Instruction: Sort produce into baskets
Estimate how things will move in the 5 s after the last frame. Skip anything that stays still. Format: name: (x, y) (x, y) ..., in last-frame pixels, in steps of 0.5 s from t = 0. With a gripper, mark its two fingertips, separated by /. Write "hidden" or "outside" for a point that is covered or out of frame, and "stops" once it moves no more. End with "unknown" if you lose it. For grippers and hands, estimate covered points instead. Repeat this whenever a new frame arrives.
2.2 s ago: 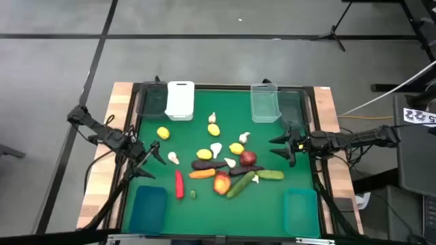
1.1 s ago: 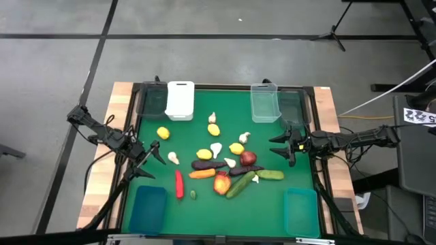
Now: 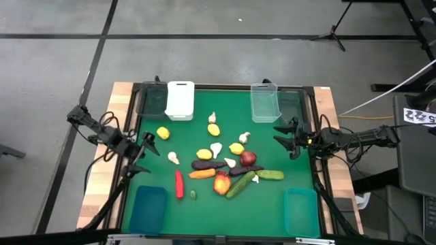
yellow lemon: (163, 133) (163, 133) (163, 133) (163, 133) (163, 133) (163, 133) (167, 133) (175, 133) hidden hidden hidden
robot's left gripper: (159, 157)/(150, 173) (146, 137)/(139, 155) (168, 118)/(173, 130) (169, 125)/(179, 133) (157, 128)/(169, 133) (159, 133)/(171, 137) (163, 135)/(171, 137) (174, 132)/(181, 135) (152, 104)/(160, 105) (150, 97)/(159, 98) (154, 96)/(166, 101)

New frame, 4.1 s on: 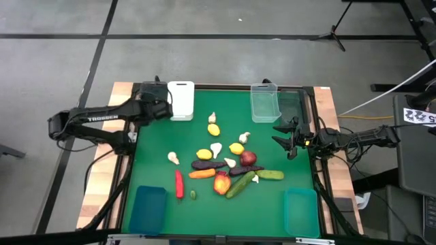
yellow lemon: (213, 129) (213, 129) (213, 129) (213, 129) (214, 129) (214, 129) (208, 128) (206, 128) (208, 127) (187, 99) hidden
robot's left gripper: (149, 102)/(157, 103) (149, 96)/(159, 98) (162, 96)/(173, 101) (206, 110)/(209, 123) (218, 124)/(217, 136) (218, 126)/(218, 138) (213, 125)/(214, 136) (213, 128)/(214, 137) (215, 125)/(217, 132) (187, 93)/(194, 97) (152, 100)/(161, 101)

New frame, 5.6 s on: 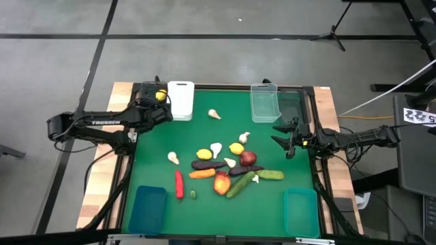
yellow lemon: (204, 154) (204, 154) (204, 154) (204, 154) (205, 151) (201, 141) (173, 102) (164, 99) (154, 95) (148, 94) (148, 96)
robot's left gripper: (146, 99)/(158, 99) (196, 116)/(200, 127) (207, 139)/(207, 151) (206, 151)/(205, 163) (206, 152)/(205, 160) (208, 142)/(210, 149) (170, 101)/(177, 104) (149, 98)/(157, 99) (146, 98)/(158, 100) (176, 117)/(183, 126) (181, 146)/(181, 159)

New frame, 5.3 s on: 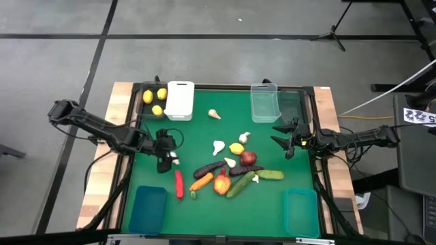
garlic bulb: (173, 158) (173, 158) (172, 157) (174, 157) (175, 175) (157, 200) (146, 204) (156, 199) (152, 200) hidden hidden
robot's left gripper: (176, 147)/(178, 159) (173, 152)/(174, 163) (174, 151)/(175, 162) (176, 153)/(177, 161) (177, 177)/(176, 183) (154, 199)/(156, 203) (143, 201)/(147, 206) (153, 197)/(158, 201) (150, 202)/(154, 206) (152, 192)/(156, 198) (144, 191)/(148, 199)

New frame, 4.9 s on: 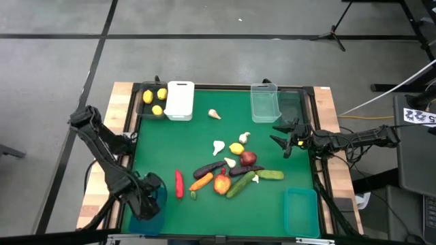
robot's left gripper: (145, 193)/(150, 201) (148, 193)/(152, 201) (145, 194)/(150, 204) (161, 179)/(168, 191) (172, 157)/(184, 163) (171, 174)/(184, 178) (173, 177)/(186, 181) (176, 179)/(184, 181) (178, 174)/(182, 176) (185, 152)/(188, 154) (185, 102)/(188, 103)

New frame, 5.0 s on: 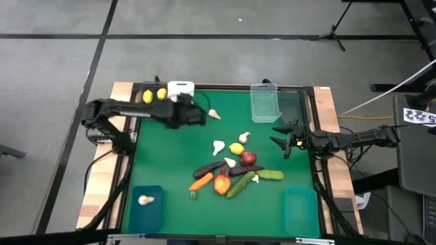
dark purple eggplant: (209, 169) (209, 169) (209, 169) (209, 169) (209, 169) (207, 167) (205, 160) (214, 145) (242, 122) (249, 120) (249, 120)
robot's left gripper: (185, 102)/(188, 103) (181, 86)/(184, 87) (186, 85)/(195, 89) (209, 132)/(211, 142) (214, 153)/(216, 162) (209, 161)/(211, 170) (209, 160)/(210, 166) (220, 140)/(221, 145) (250, 116)/(251, 121) (256, 117)/(256, 122) (258, 114)/(258, 120)
robot's right gripper: (270, 137)/(272, 129) (270, 137)/(272, 129) (270, 137)/(272, 129) (270, 137)/(272, 129) (270, 137)/(272, 129) (270, 139)/(272, 131) (270, 139)/(272, 131) (271, 135)/(273, 127) (280, 124)/(282, 116) (265, 125)/(269, 115) (257, 126)/(262, 111)

